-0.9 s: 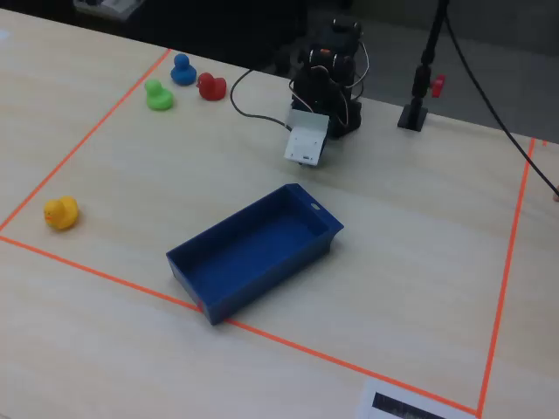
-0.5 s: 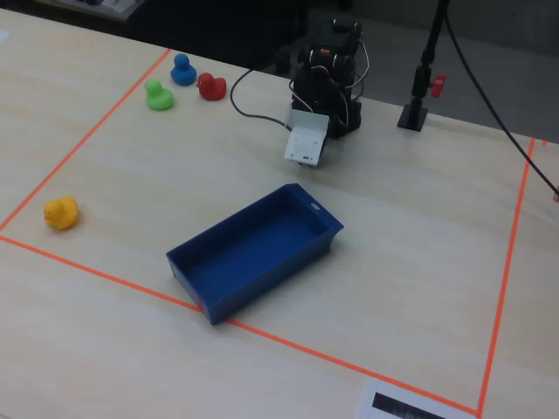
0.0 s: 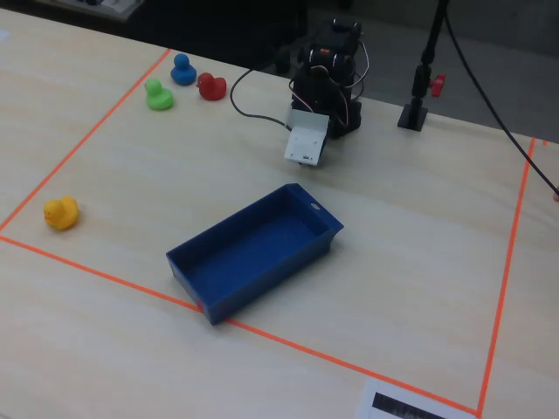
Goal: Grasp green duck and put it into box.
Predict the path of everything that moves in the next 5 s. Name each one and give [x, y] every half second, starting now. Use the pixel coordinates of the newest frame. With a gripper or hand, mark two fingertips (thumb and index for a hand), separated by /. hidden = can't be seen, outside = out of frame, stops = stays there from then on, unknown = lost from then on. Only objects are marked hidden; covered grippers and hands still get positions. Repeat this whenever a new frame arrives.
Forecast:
human hand: outside outside outside outside outside outside outside [539, 113]/[551, 121] [537, 128]/[552, 139] [537, 134]/[552, 146] [535, 128]/[547, 137]
gripper: [304, 165]/[306, 166] [304, 165]/[306, 166] [304, 165]/[306, 166] [304, 165]/[306, 166] [304, 165]/[305, 166] [273, 136]/[276, 137] [143, 58]/[148, 81] [146, 58]/[140, 89] [149, 81]/[143, 111] [149, 85]/[143, 114] [161, 86]/[155, 115]

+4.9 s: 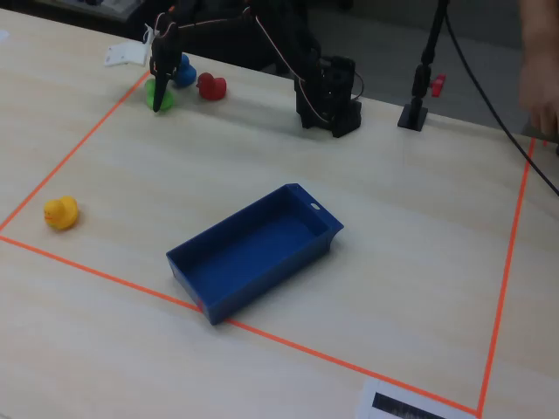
green duck: [159, 96] [155, 89] [150, 86] [148, 87] [184, 104] [278, 159] [276, 208] [281, 236] [276, 253] stops
human hand: [535, 127]/[548, 134] [533, 133]/[545, 146] [526, 133]/[540, 148] outside outside outside outside outside outside outside outside
gripper: [158, 86]/[152, 115] [160, 89]/[158, 102] [154, 88]/[153, 94] [124, 84]/[124, 87] [173, 115]/[176, 118] [276, 171]/[281, 172] [276, 226]/[281, 228] [270, 226]/[285, 232] [247, 156]/[247, 156] [300, 160]/[300, 160] [303, 166]/[303, 166]

